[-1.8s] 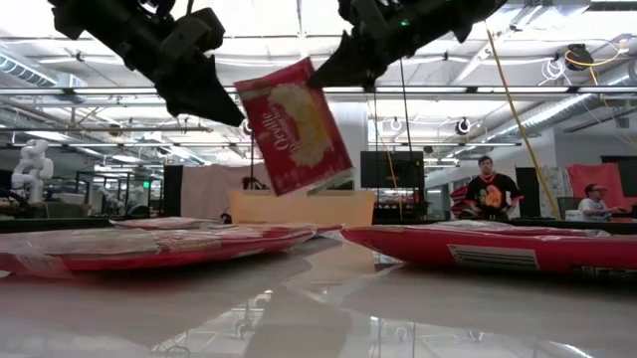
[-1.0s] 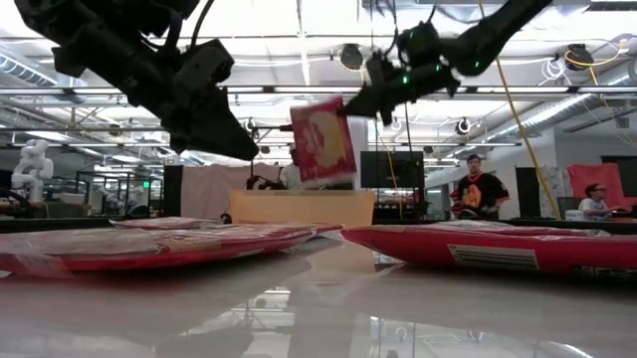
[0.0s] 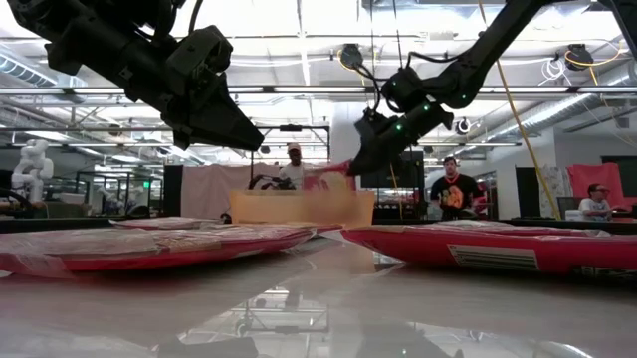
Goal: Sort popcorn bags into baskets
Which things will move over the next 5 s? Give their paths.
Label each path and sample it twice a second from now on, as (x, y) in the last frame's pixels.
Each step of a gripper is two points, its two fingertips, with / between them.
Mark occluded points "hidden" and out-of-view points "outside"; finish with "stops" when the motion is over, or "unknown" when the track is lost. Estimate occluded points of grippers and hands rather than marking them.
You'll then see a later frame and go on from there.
red popcorn bag: (165, 224) (165, 224) (165, 224) (165, 224) (165, 224) (165, 224) (176, 220) (197, 199) (213, 161) (219, 142) (238, 131)
robot's left gripper: (260, 146)/(262, 141) (260, 146)/(262, 141) (255, 153)/(258, 148) (200, 191)/(204, 194) (191, 188)/(203, 201) (183, 213)/(192, 221) (167, 231)/(167, 231) (212, 160)/(212, 160) (206, 42)/(206, 42) (210, 62)/(210, 62) (224, 67)/(227, 64)
robot's right gripper: (349, 172)/(351, 173) (352, 162)/(359, 165) (353, 114)/(356, 121) (398, 112)/(395, 119) (401, 114)/(398, 120) (408, 106)/(402, 114) (404, 85)/(398, 95) (390, 65)/(386, 78) (322, 74)/(316, 88) (243, 115)/(246, 121) (255, 114)/(255, 114)

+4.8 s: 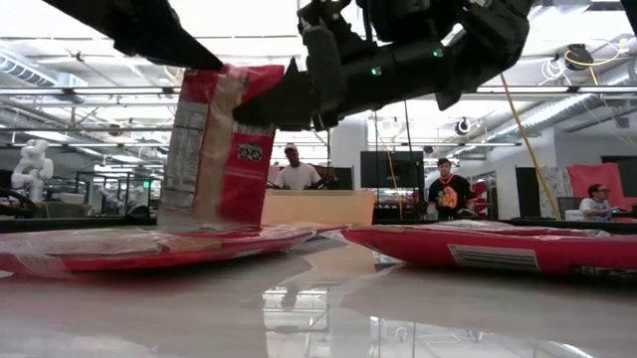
red popcorn bag: (220, 148) (265, 105) (295, 73) (302, 65) (309, 69) (312, 70) (318, 74) (320, 71) (313, 61) (299, 100) (271, 142)
robot's left gripper: (223, 67)/(223, 66) (218, 74)/(230, 66) (261, 56)/(282, 60) (285, 63)/(310, 96) (293, 80)/(303, 100) (292, 89)/(297, 96) (294, 91)/(294, 93) (286, 79)/(287, 81) (292, 67)/(293, 67) (282, 100)/(282, 99) (259, 143)/(261, 141)
robot's right gripper: (241, 119)/(242, 119) (290, 94)/(291, 95) (311, 48)/(312, 50) (316, 51)/(317, 53) (318, 52)/(318, 55) (319, 61)/(320, 64) (316, 62)/(320, 74) (323, 54)/(338, 88) (378, 41)/(384, 75) (412, 44)/(408, 79) (412, 51)/(410, 80)

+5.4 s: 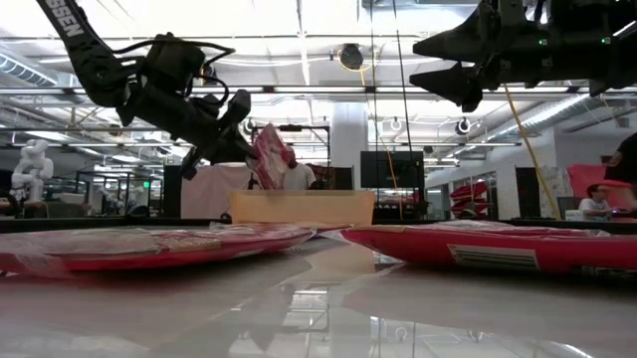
red popcorn bag: (270, 161) (266, 182) (264, 194) hidden hidden hidden hidden hidden hidden hidden hidden
red popcorn bag: (470, 226) (470, 226) (470, 226) (470, 226) (470, 226) (470, 226) (470, 226) (470, 225) (466, 215) (452, 190) (449, 176)
robot's left gripper: (258, 159)/(260, 158) (254, 169)/(257, 166) (244, 174)/(256, 163) (239, 178)/(252, 167) (248, 168)/(257, 160) (265, 129)/(271, 123) (266, 98)/(270, 89) (263, 97)/(267, 88) (264, 92)/(267, 83) (329, 67)/(344, 55) (407, 124)/(424, 117)
robot's right gripper: (412, 49)/(410, 78) (411, 50)/(411, 78) (411, 50)/(411, 79) (411, 52)/(411, 80) (411, 73)/(414, 98) (447, 159)/(452, 151) (464, 222)/(457, 206) (464, 234)/(463, 227) (443, 196)/(443, 196) (436, 144)/(436, 144) (437, 108)/(437, 108)

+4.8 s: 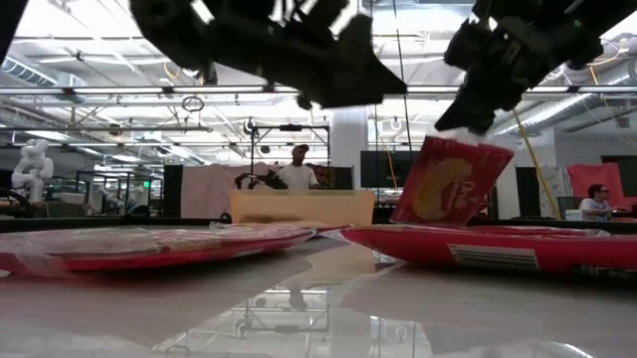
red popcorn bag: (451, 182) (446, 168) (421, 157) (396, 145) (385, 153) (391, 150) (396, 108) (356, 61) hidden hidden (311, 14)
robot's left gripper: (385, 98)/(406, 89) (407, 147)/(423, 145) (412, 143)/(413, 142) (374, 114)/(375, 114) (363, 128)/(364, 127) (360, 126)/(366, 123) (319, 118)/(333, 111) (324, 86)/(339, 65) outside outside (279, 21)/(279, 20)
robot's right gripper: (439, 124)/(439, 124) (432, 98)/(432, 98) (428, 96)/(428, 96) (427, 71)/(427, 79) (390, 110)/(387, 109) (393, 119)/(392, 119) (406, 77)/(406, 77) (373, 17)/(374, 18) outside outside outside/(377, 15)

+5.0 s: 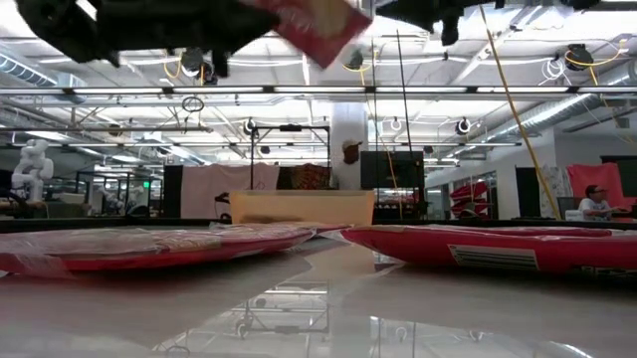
red popcorn bag: (311, 14) (284, 61) (277, 88) (289, 104) (318, 118) (332, 160) (336, 186) hidden hidden hidden hidden
robot's left gripper: (279, 21)/(279, 20) (250, 60)/(250, 59) (243, 81)/(243, 79) (243, 98)/(247, 82) (245, 134)/(255, 115) (265, 122)/(274, 101) (265, 121)/(273, 100) (265, 121)/(273, 100) (262, 128)/(270, 108) stops
robot's right gripper: outside/(377, 15) (321, 32)/(328, 52) (297, 71)/(299, 80) (306, 88)/(307, 89) (331, 106)/(332, 107) (342, 148)/(342, 148) (341, 166)/(343, 168) (342, 165)/(350, 172) (344, 139)/(354, 143) (372, 173)/(377, 173) (374, 186)/(374, 186)

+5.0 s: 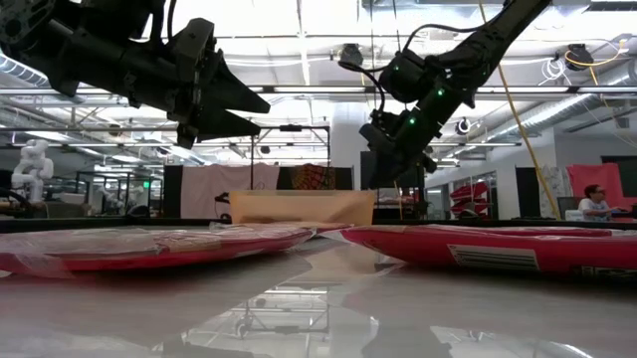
red popcorn bag: (287, 229) (287, 229) (287, 229) (287, 229) (287, 229) (287, 229) (288, 229) (292, 220) (302, 176) (312, 132) (319, 105)
robot's left gripper: (262, 130)/(270, 109) (262, 130)/(270, 109) (262, 131)/(271, 110) (262, 131)/(271, 111) (261, 131)/(269, 111) (218, 186)/(224, 173) (215, 226)/(230, 216) (234, 244)/(241, 241) (269, 174)/(269, 174) (276, 129)/(276, 129) (276, 128)/(276, 128)
robot's right gripper: (374, 186)/(374, 186) (356, 174)/(356, 174) (345, 164)/(345, 164) (357, 196)/(357, 196) (348, 159)/(348, 159) (361, 107)/(361, 107) (387, 123)/(387, 123) (391, 130)/(391, 130) (390, 170)/(391, 173) (356, 111)/(359, 129) (340, 95)/(341, 104)

